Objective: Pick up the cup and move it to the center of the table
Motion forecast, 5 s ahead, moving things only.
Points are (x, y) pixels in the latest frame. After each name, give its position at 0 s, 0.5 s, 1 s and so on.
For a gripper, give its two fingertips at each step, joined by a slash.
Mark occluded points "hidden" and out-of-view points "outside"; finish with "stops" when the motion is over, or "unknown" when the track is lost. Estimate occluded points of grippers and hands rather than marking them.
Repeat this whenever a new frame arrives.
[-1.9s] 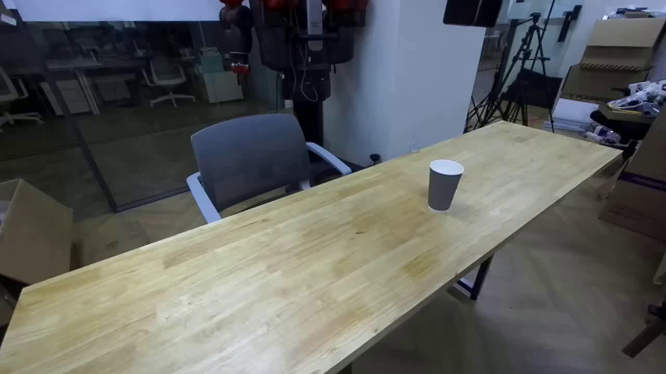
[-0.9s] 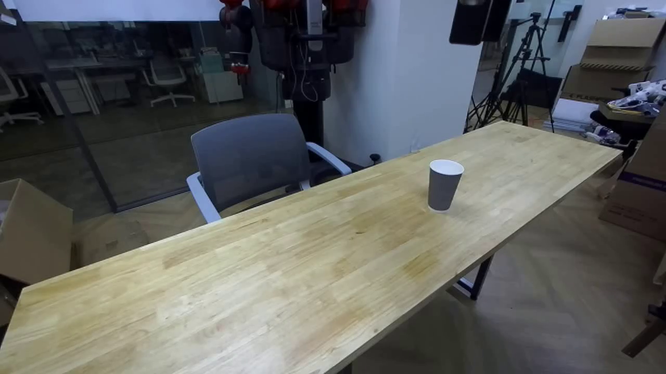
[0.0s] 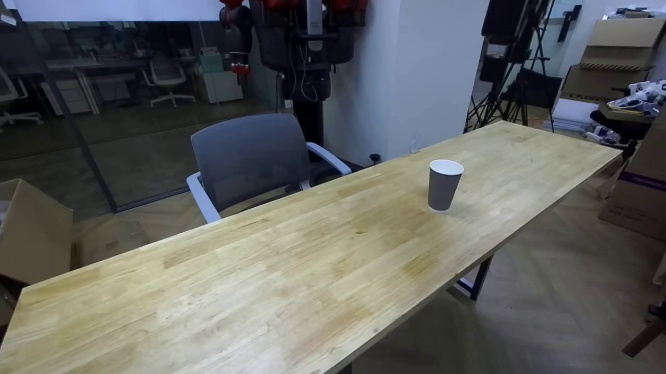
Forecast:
gripper: (510, 61)/(490, 78) (537, 80)/(511, 104) (500, 84)/(477, 100) (484, 103)/(465, 111) (482, 101)/(463, 110) (506, 108)/(486, 116) (507, 115)/(486, 123) (495, 125)/(475, 133) (492, 129)/(474, 139) (468, 158)/(453, 171) (448, 171)/(436, 185)

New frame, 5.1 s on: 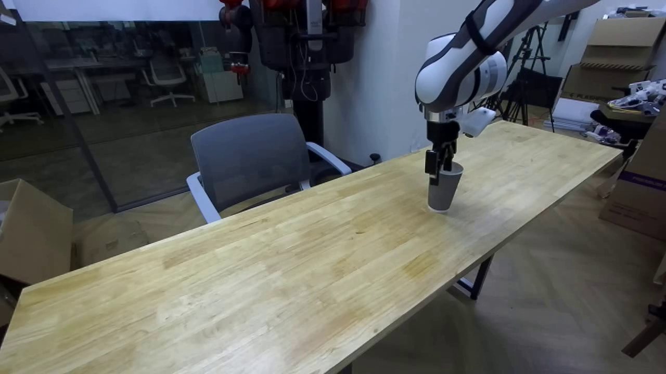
gray paper cup: (444, 186) (444, 186) (444, 186) (444, 185) (444, 184) (427, 170) (416, 165) (411, 171) (407, 178) (407, 187) (406, 185)
gripper: (447, 171)/(435, 184) (447, 170)/(435, 183) (446, 172)/(434, 185) (442, 177)/(435, 185) (439, 181)/(439, 182) (432, 173)/(432, 173) (399, 155)/(399, 155) (400, 161)/(399, 162) (400, 172)/(399, 173) (399, 182)/(398, 182) (401, 180)/(396, 183)

